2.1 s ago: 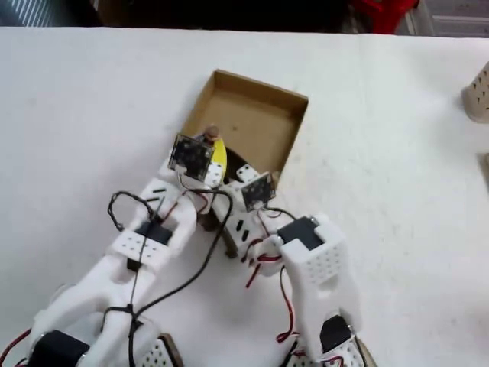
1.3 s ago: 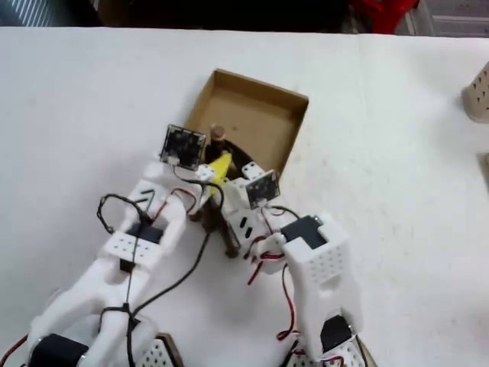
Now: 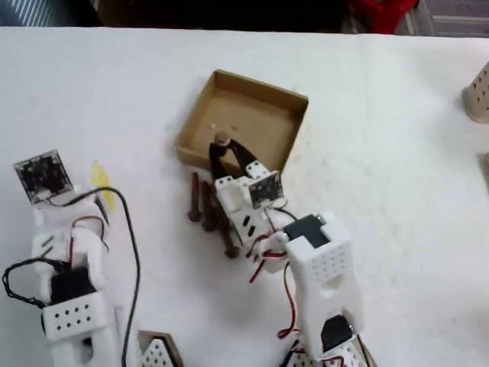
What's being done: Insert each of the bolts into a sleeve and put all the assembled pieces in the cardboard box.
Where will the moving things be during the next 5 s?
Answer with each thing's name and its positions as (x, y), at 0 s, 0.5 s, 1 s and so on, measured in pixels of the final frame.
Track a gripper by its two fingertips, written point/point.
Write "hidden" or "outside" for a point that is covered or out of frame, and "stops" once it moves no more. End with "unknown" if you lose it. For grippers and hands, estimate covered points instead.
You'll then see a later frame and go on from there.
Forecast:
rusty bolt: (222, 147) (237, 138) hidden hidden (269, 135) (269, 135) (269, 135) (269, 135) hidden hidden hidden
black sleeve: (222, 151) (237, 142) hidden hidden hidden hidden hidden (269, 129) hidden hidden hidden
left gripper: (61, 170)/(96, 162) (83, 195)/(109, 194) (97, 210)/(120, 212) (112, 224)/(131, 230) (115, 227)/(133, 233) (115, 231)/(131, 238) (115, 236)/(130, 243) (115, 242)/(128, 248) stops
right gripper: (214, 145)/(230, 141) (228, 138)/(247, 134) (244, 134)/(260, 130) (259, 129)/(272, 126) (261, 130)/(279, 126) (255, 148)/(274, 144) (247, 171)/(267, 166) (239, 193)/(260, 188) (243, 201)/(265, 196) (248, 205)/(268, 201) (251, 206)/(269, 203)

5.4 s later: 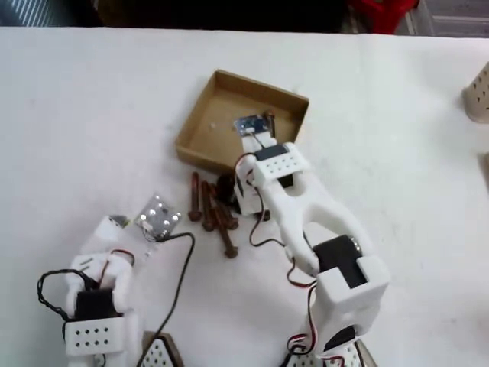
rusty bolt: (195, 197) (195, 197) (195, 197) (195, 197) (195, 197) (195, 197) (195, 197) (194, 197) (191, 197) (165, 197) (119, 199)
black sleeve: (264, 209) (269, 212) (294, 217) (316, 221) (324, 222) stops
left gripper: (115, 243)/(126, 252) (115, 243)/(126, 252) (115, 242)/(127, 249) (117, 237)/(130, 245) (125, 214)/(142, 221) (147, 194)/(168, 198) (166, 187)/(186, 190) (177, 180)/(197, 184) (182, 174)/(201, 177) (147, 170)/(163, 169) (90, 183)/(104, 184)
right gripper: (254, 207)/(270, 204) (261, 211)/(275, 208) (286, 216)/(300, 214) (309, 219)/(323, 218) (317, 220)/(332, 219) stops

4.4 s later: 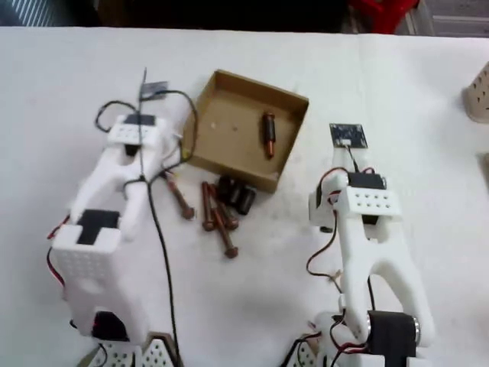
rusty bolt: (179, 197) (121, 198) (115, 203) (115, 203) (115, 203) hidden hidden hidden hidden (112, 164) (112, 164)
left gripper: (164, 167)/(180, 165) (93, 182)/(107, 183) (82, 189)/(95, 190) (97, 190)/(108, 198) (133, 201)/(146, 208) (133, 201)/(146, 208) (125, 198)/(137, 205) (116, 195)/(127, 202) (114, 185)/(126, 192) (110, 159)/(119, 164) (107, 162)/(115, 167)

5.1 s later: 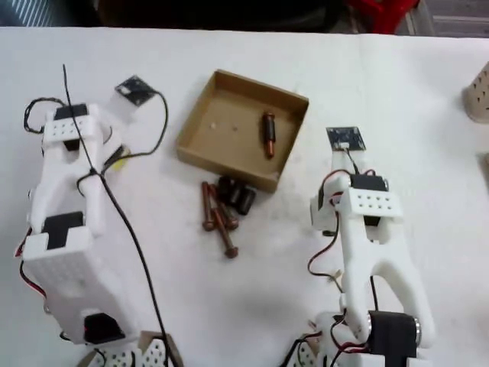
rusty bolt: (112, 164) hidden hidden hidden (119, 166) (128, 170) (133, 171) (137, 171) (140, 171) stops
left gripper: (106, 164)/(115, 169) (107, 165)/(115, 168) (113, 154)/(123, 156) (112, 150)/(123, 151) (117, 152)/(129, 152) (126, 158)/(141, 159) (132, 161)/(147, 162) (136, 163)/(151, 165) (141, 164)/(156, 167) (141, 162)/(154, 165) (140, 162)/(152, 165)
right gripper: (322, 222)/(336, 221) (322, 222)/(337, 221) (322, 222)/(337, 221) (322, 222)/(337, 221) (322, 222)/(337, 221) (322, 222)/(337, 221) (322, 222)/(337, 221) (322, 222)/(337, 221) (322, 222)/(337, 221) (322, 222)/(337, 221) (313, 207)/(327, 206)

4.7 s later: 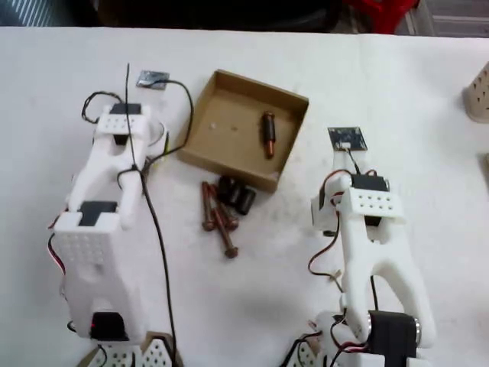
rusty bolt: (143, 172) (142, 173) (140, 174) (140, 174) (140, 174) (140, 174) (140, 174) (135, 164) hidden (165, 107) (175, 103)
black sleeve: (329, 224) hidden hidden (215, 128) (209, 150) (222, 183) (235, 204) (235, 204) (233, 193) (226, 166) (216, 159)
left gripper: (141, 161)/(154, 164) (139, 163)/(151, 165) (137, 165)/(148, 166) (137, 165)/(147, 167) (137, 165)/(147, 167) (137, 165)/(147, 167) (137, 165)/(147, 167) (131, 155)/(143, 157) (138, 126)/(149, 127) (155, 106)/(167, 105) (170, 99)/(181, 98)
right gripper: (322, 222)/(337, 221) (307, 197)/(320, 196) (273, 165)/(286, 162) (219, 137)/(234, 133) (201, 152)/(216, 147) (213, 187)/(229, 180) (227, 208)/(244, 202) (227, 208)/(244, 202) (224, 197)/(241, 191) (218, 169)/(234, 163) (208, 162)/(224, 155)

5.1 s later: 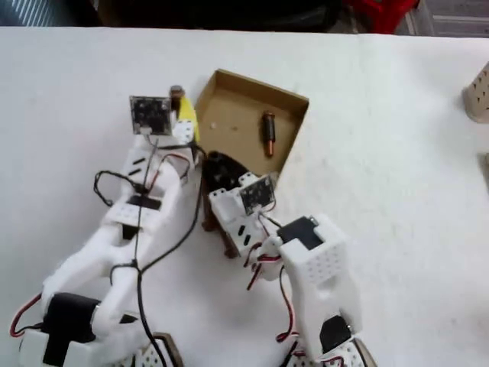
rusty bolt: (178, 102) (209, 104) (212, 109) (216, 114) (217, 118) (218, 122) (220, 127) (223, 138) (226, 146) (229, 147) (232, 149)
black sleeve: (214, 159) (219, 160) hidden hidden hidden hidden hidden hidden hidden hidden (232, 152)
left gripper: (173, 98)/(184, 97) (202, 101)/(216, 101) (206, 105)/(219, 105) (210, 109)/(223, 110) (211, 113)/(224, 114) (212, 117)/(224, 117) (214, 122)/(227, 123) (218, 134)/(230, 135) (220, 142)/(232, 144) (217, 140)/(241, 146) (212, 140)/(251, 151)
right gripper: (206, 162)/(222, 154) (212, 163)/(228, 156) (213, 165)/(228, 159) (214, 167)/(228, 161) (215, 167)/(230, 161) (216, 165)/(231, 160) (219, 164)/(234, 159) (222, 161)/(236, 156) (224, 157)/(239, 153) (225, 154)/(241, 149) (225, 151)/(241, 146)

